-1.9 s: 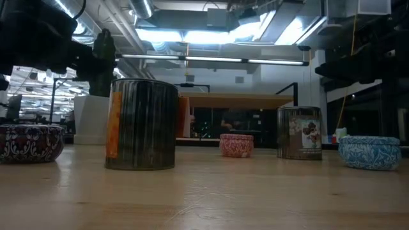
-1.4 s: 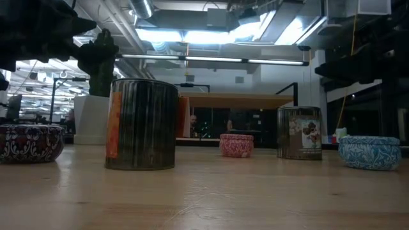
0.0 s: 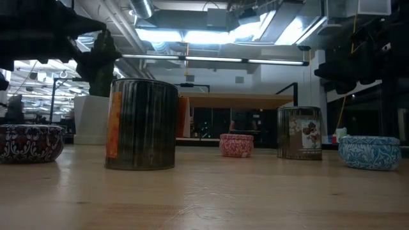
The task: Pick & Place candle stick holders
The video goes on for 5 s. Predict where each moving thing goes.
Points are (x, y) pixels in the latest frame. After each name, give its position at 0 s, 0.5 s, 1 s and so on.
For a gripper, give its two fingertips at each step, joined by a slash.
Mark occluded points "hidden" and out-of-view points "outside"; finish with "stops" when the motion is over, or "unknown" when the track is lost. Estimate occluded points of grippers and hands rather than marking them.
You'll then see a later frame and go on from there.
robot's left gripper: (121, 56)/(107, 30) (122, 69)/(119, 49) (122, 71)/(118, 47) (123, 60)/(116, 32) (124, 50)/(117, 21) (130, 22)/outside outside outside outside outside outside
robot's right gripper: (318, 69)/(314, 74) (318, 69)/(314, 74) (318, 69)/(314, 74) (317, 63)/(313, 70) (318, 51)/(312, 61) (320, 25)/(314, 35) (318, 4)/(313, 15) outside/(312, 9) outside outside outside/(294, 2)

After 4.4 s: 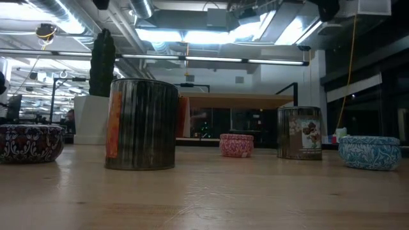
robot's right gripper: outside outside/(294, 2) outside/(295, 6) outside/(299, 16) (313, 4)/(302, 30) (311, 25)/(300, 50) (306, 48)/(294, 68) (306, 56)/(295, 76) (310, 56)/(293, 71) (308, 73)/(290, 84) (310, 81)/(289, 91)

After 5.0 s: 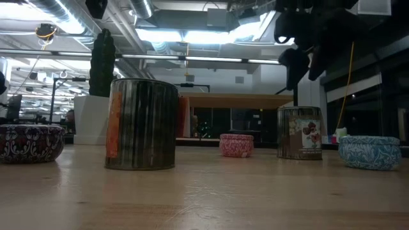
robot's right gripper: (310, 81)/(289, 91) (308, 101)/(286, 107) (307, 106)/(286, 111) (307, 106)/(286, 111) (301, 104)/(281, 110) (278, 97)/(263, 102) (262, 90)/(255, 98) (266, 94)/(259, 101) (300, 103)/(284, 111) (305, 100)/(286, 111) (313, 108)/(288, 117)

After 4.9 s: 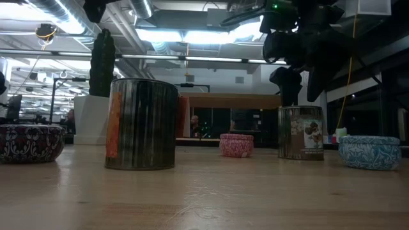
smoky glass candle holder with picture label: (300, 133) (300, 133) (300, 133) (300, 133) (299, 133) (297, 133) (291, 120) (273, 81) (265, 61) stops
robot's right gripper: (310, 103)/(286, 113) (318, 124)/(290, 129) (316, 126)/(289, 129) (316, 126)/(289, 129) (312, 126)/(289, 129) (311, 126)/(289, 128) (304, 115)/(285, 119) (284, 70)/(271, 81) (270, 51)/(265, 62) (269, 57)/(270, 64) (271, 60)/(274, 66)

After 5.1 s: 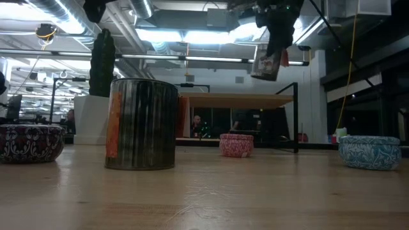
smoky glass candle holder with picture label: (267, 63) (264, 71) (262, 79) (261, 82) (262, 82) (262, 83) (263, 85) stops
robot's right gripper: (268, 56)/(271, 62) (256, 57)/(261, 63) (257, 78)/(264, 82) (258, 80)/(265, 83) (259, 80)/(267, 83) (258, 80)/(267, 84) (259, 83)/(267, 86) stops

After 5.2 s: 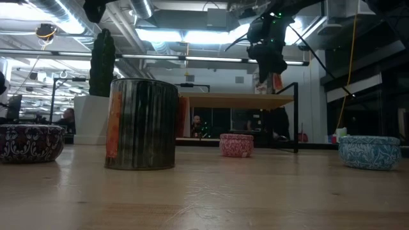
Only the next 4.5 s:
robot's right gripper: (261, 83)/(269, 87) (260, 82)/(269, 87) (258, 70)/(266, 74) (253, 62)/(261, 68) (248, 53)/(253, 62) (245, 40)/(248, 55) (253, 3)/(252, 26) outside outside outside

